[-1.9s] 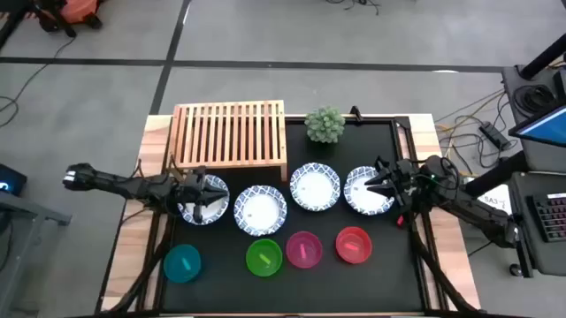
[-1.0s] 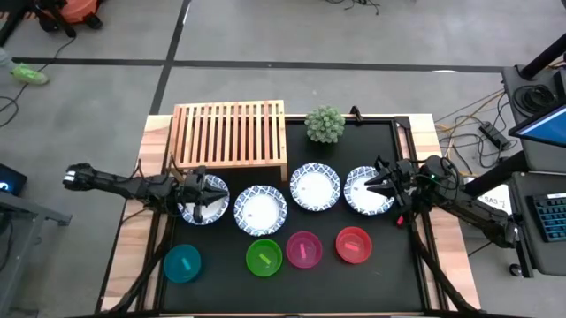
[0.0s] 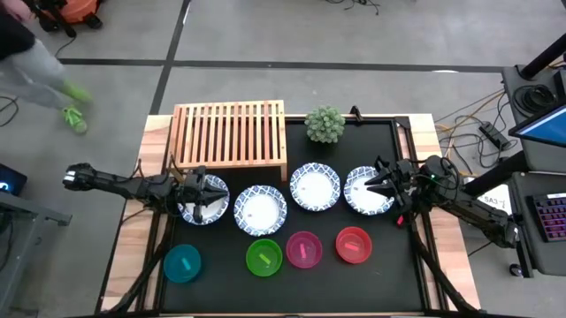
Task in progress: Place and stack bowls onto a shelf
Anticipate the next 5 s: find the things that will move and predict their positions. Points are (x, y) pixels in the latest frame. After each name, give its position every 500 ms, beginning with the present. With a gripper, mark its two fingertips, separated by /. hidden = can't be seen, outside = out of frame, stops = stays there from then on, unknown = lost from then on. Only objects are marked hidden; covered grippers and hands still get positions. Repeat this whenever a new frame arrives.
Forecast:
left gripper: (229, 193)/(229, 194) (229, 193)/(229, 194) (218, 177)/(218, 178) (215, 172)/(215, 173) (211, 166)/(211, 168) (207, 160)/(207, 162) (205, 159)/(205, 160) (203, 157)/(203, 159) stops
right gripper: (364, 184)/(366, 188) (364, 184)/(366, 188) (369, 176)/(371, 181) (360, 160)/(361, 165) (339, 165)/(339, 170) (314, 179)/(315, 186) (308, 179)/(309, 189) (303, 178)/(303, 192) (300, 178)/(300, 195) (306, 188)/(306, 205) (309, 198)/(309, 206)

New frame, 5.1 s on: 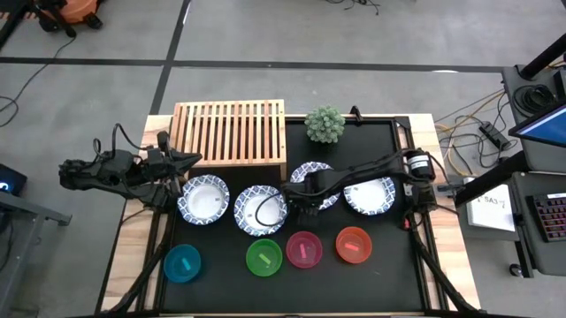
blue and white patterned bowl: (315, 185) (311, 183) (302, 168) (277, 133) (261, 119) (259, 115) (255, 121) stops
right gripper: (310, 201)/(310, 206) (309, 198)/(309, 201) (309, 183)/(309, 187) (288, 148)/(288, 152) (271, 136)/(271, 140) (268, 133)/(268, 136) (264, 130)/(264, 145) (264, 133)/(263, 151) (296, 152)/(296, 170) (328, 170)/(329, 188) (349, 186)/(354, 202)

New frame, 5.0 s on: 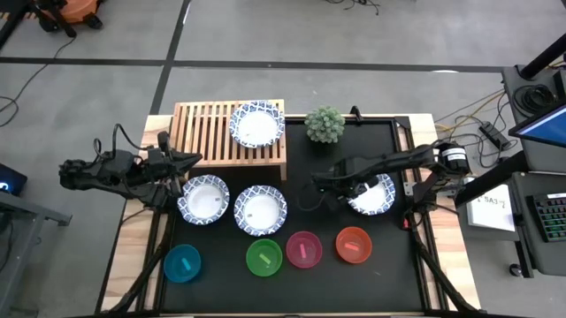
blue and white patterned bowl: (369, 190) (369, 190) (368, 192) (346, 179) (307, 143) (276, 114) (271, 106) (259, 122) stops
left gripper: (202, 155)/(202, 157) (202, 155)/(202, 157) (202, 155)/(202, 157) (202, 155)/(202, 157) (202, 155)/(202, 157) (202, 155)/(202, 157) (202, 155)/(202, 157) (202, 155)/(202, 157) (205, 157)/(205, 159) (218, 170)/(218, 172) (216, 182)/(214, 186)
right gripper: (349, 186)/(354, 202) (355, 195)/(357, 203) (354, 197)/(356, 201) (333, 180)/(334, 184) (305, 160)/(306, 162) (280, 140)/(279, 143) (269, 133)/(268, 136) (266, 126)/(262, 137) (269, 134)/(265, 145) (281, 154)/(280, 164) (294, 159)/(297, 169)

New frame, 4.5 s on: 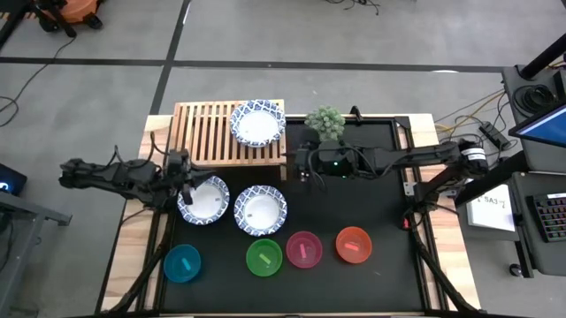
teal plastic bowl: (182, 263) (182, 263) (182, 263) (182, 263) (182, 263) (182, 262) (184, 264) (196, 262) (218, 189) (213, 128) (196, 113)
left gripper: (218, 170)/(218, 172) (216, 182)/(214, 186) (214, 194)/(211, 199) (212, 207)/(207, 213) (205, 223)/(201, 229) (199, 240)/(196, 244) (195, 256)/(193, 259) (207, 258)/(205, 260) (222, 199)/(221, 201) (216, 139)/(216, 142) (204, 118)/(205, 120)
right gripper: (281, 154)/(280, 164) (294, 159)/(297, 169) (307, 164)/(313, 174) (317, 168)/(326, 178) stops

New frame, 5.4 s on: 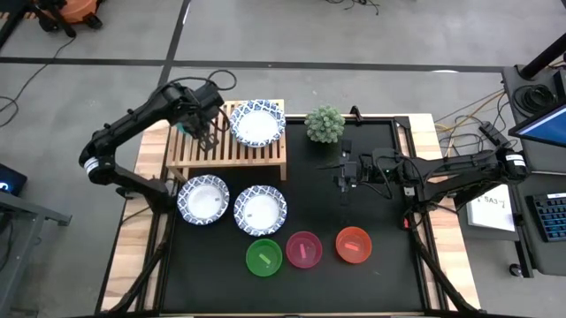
left gripper: (202, 122)/(203, 125) (202, 123)/(203, 125) (199, 122)/(205, 129) (201, 130)/(210, 140) (219, 170)/(221, 183) (237, 211)/(231, 226) (252, 244)/(240, 260) (254, 247)/(243, 261) (256, 251)/(245, 262) (252, 255)/(248, 260) (247, 260)/(244, 263)

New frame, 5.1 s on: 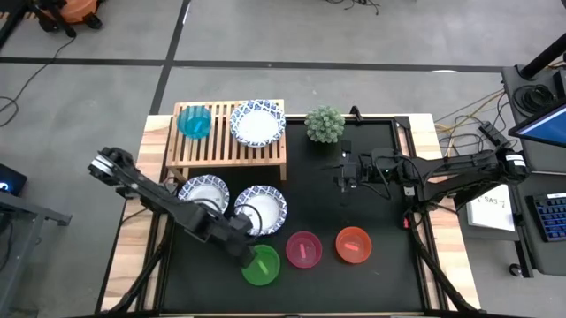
green plastic bowl: (260, 265) (237, 202) (205, 144) (192, 114) (193, 114) (194, 115) (193, 116) (193, 118) stops
left gripper: (246, 261)/(243, 264) (223, 201)/(220, 204) (191, 147)/(189, 150) (179, 119)/(177, 121) (179, 117)/(178, 120) (180, 118)/(178, 121) (181, 118)/(178, 122) (183, 118)/(177, 123) (184, 117)/(176, 124) (202, 145)/(194, 153) (219, 172)/(212, 183)

